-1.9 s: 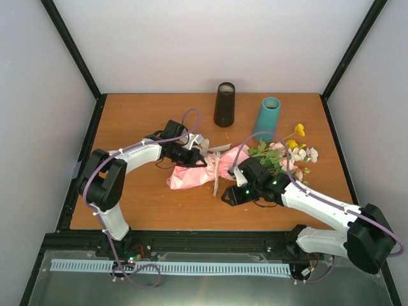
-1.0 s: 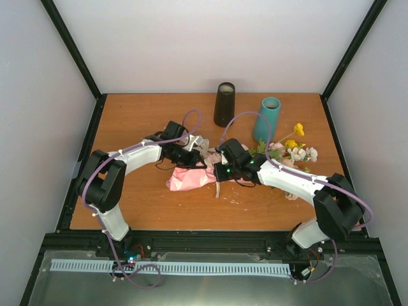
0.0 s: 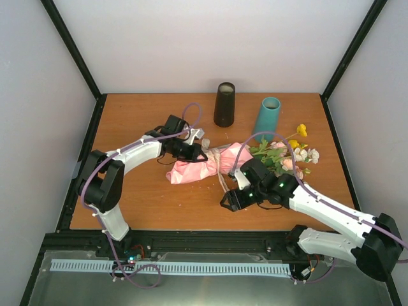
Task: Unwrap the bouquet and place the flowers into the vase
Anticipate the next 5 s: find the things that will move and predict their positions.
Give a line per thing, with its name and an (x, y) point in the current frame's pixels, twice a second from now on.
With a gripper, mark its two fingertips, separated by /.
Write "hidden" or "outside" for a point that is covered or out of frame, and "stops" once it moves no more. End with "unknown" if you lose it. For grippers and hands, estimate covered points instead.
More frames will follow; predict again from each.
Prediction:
pink wrapping paper: (208, 164) (208, 165) (207, 165) (207, 166) (207, 166) (207, 168) (207, 173) (208, 175) (213, 176) (215, 180) (215, 185)
cream ribbon: (216, 161) (216, 161) (216, 162) (216, 163) (219, 164) (222, 170) (228, 176) (236, 186) (240, 189) stops
robot's left gripper: (207, 160)/(207, 160) (207, 160)/(207, 160) (206, 160)/(206, 160) (205, 160)/(205, 160) (205, 161)/(205, 161) (204, 164)/(204, 164) (200, 166)/(204, 167) (191, 150)/(207, 157) (207, 159)/(209, 161) (208, 174)/(209, 175) (209, 195)/(214, 202)
robot's right gripper: (221, 204)/(233, 198) (210, 172)/(224, 168) (216, 173)/(216, 173) (219, 193)/(220, 193) (227, 184)/(227, 183) (225, 187)/(240, 178) (235, 207)/(258, 201) (228, 199)/(252, 195) (246, 179)/(272, 181) (240, 159)/(263, 165) (222, 169)/(237, 175)

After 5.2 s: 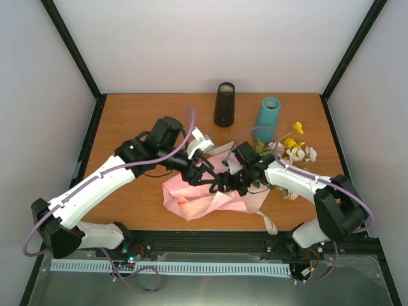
pink wrapping paper: (214, 187) (209, 203) (212, 206) (211, 207) (210, 207) (210, 207) (211, 205) (213, 203) (213, 200) (211, 194) (207, 180)
cream ribbon: (242, 190) (243, 190) (243, 190) (243, 190) (243, 190) (243, 190) (243, 190) (243, 190) (243, 190) (243, 193) (245, 200)
robot's left gripper: (214, 169)/(219, 180) (207, 160)/(219, 170) (202, 179)/(214, 189) (203, 178)/(214, 187) (202, 177)/(214, 187) (202, 173)/(214, 183) (202, 170)/(212, 182) (204, 164)/(213, 180) (192, 156)/(201, 165) (182, 141)/(182, 141) (184, 120)/(184, 120)
robot's right gripper: (210, 191)/(225, 194) (220, 215)/(236, 217) (224, 185)/(243, 183) (230, 200)/(247, 202) (229, 209)/(243, 213) (228, 205)/(239, 209) (228, 185)/(229, 185) (216, 152)/(216, 152) (213, 142)/(213, 142) (211, 140)/(219, 142) (226, 157)/(240, 160)

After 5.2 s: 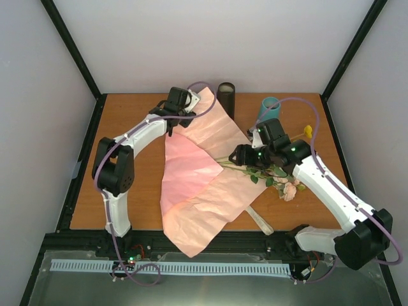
pink wrapping paper: (205, 173) (205, 173) (205, 173) (205, 173) (205, 173) (198, 166) (192, 162) (187, 162) stops
cream ribbon: (246, 204) (246, 204) (246, 204) (246, 204) (246, 204) (248, 209) (249, 214) stops
robot's left gripper: (180, 107)/(191, 116) (158, 96)/(182, 106) (202, 143)/(221, 157) (202, 152)/(219, 164) (179, 152)/(179, 152) (134, 138)/(134, 138) (106, 134)/(131, 131) (130, 120)/(153, 120) (151, 156)/(169, 155) (125, 158)/(146, 152) (177, 128)/(193, 134)
robot's right gripper: (230, 158)/(244, 161) (234, 159)/(251, 162) (235, 158)/(258, 162) (243, 157)/(267, 162) (242, 157)/(266, 161) (243, 162)/(266, 167) (243, 165)/(266, 168) (241, 164)/(264, 167) (245, 164)/(268, 167) (259, 159)/(285, 165) (265, 154)/(291, 162)

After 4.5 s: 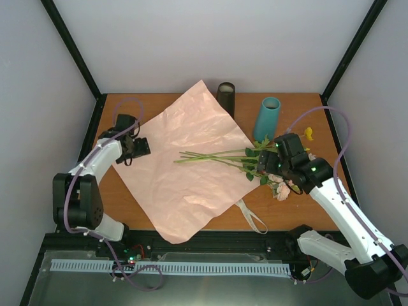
pink wrapping paper: (186, 163) (186, 163) (186, 163) (185, 164) (185, 165) (184, 167) (183, 171) stops
yellow flower stem: (265, 147) (265, 147) (265, 147) (263, 146) (262, 144) (262, 140) (262, 129) (267, 124) (271, 109) (280, 96) (287, 67)
robot's left gripper: (125, 156)/(146, 150) (180, 129)/(195, 136) (210, 132)/(218, 141) (221, 148)/(226, 155) (222, 151)/(224, 153) (219, 159)/(219, 160) (219, 151)/(219, 152) (219, 150)/(220, 151) (218, 146)/(219, 147) (222, 140)/(222, 141) (220, 133)/(223, 143)
robot's right gripper: (261, 158)/(286, 164) (266, 154)/(291, 161) (267, 156)/(293, 163) (264, 157)/(290, 161) (262, 159)/(288, 162) (263, 160)/(289, 164) (267, 159)/(293, 164) (268, 160)/(294, 165) (260, 156)/(281, 152) (247, 115)/(259, 118) (251, 101)/(252, 102)

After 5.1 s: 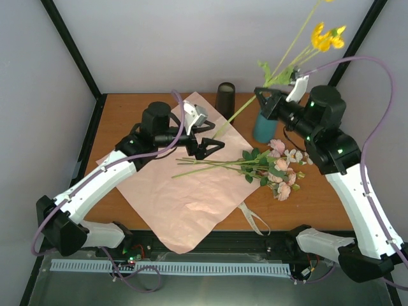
yellow flower stem: (289, 59) (314, 31) (352, 16) (342, 22) (330, 36) (319, 51) (309, 61) (306, 66) stops
robot's left gripper: (215, 127)/(224, 145) (195, 124)/(212, 141) (197, 128)/(214, 144) (200, 129)/(216, 146) (204, 131)/(219, 147) (204, 130)/(219, 147) (205, 128)/(219, 146) (206, 133)/(219, 149) (205, 158)/(212, 169) (203, 166)/(209, 174) (207, 171)/(209, 174)
robot's right gripper: (257, 89)/(258, 89) (297, 45)/(299, 45) (344, 25)/(346, 25) (334, 28)/(336, 29) (312, 58)/(313, 58) (295, 74)/(300, 76) (279, 89)/(301, 99) (289, 104)/(314, 115) (284, 144)/(309, 153) (280, 146)/(303, 155) (279, 146)/(303, 155)

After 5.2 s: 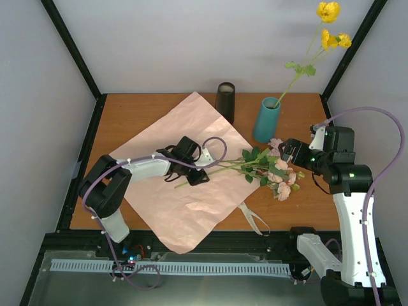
white flower stem: (259, 163) (259, 163) (260, 161) (263, 151) (268, 143) (278, 128) (292, 107) (304, 102) (315, 102) (327, 93) (338, 81)
robot's left gripper: (205, 175)/(209, 180) (213, 164)/(217, 171) (219, 171)/(222, 177) (221, 170)/(222, 171) (224, 164)/(225, 165) (224, 161)/(224, 162) (228, 152)/(228, 153) (236, 147)/(236, 148) (248, 151)/(248, 152) (251, 144)/(252, 153) (218, 114)/(231, 134)
robot's right gripper: (280, 146)/(303, 155) (279, 147)/(302, 156) (279, 148)/(303, 157) (280, 149)/(304, 157) (285, 149)/(309, 157) (281, 160)/(303, 156) (272, 165)/(287, 153) (271, 147)/(283, 139) (272, 130)/(280, 126) (278, 121)/(279, 120) (296, 94)/(297, 94)

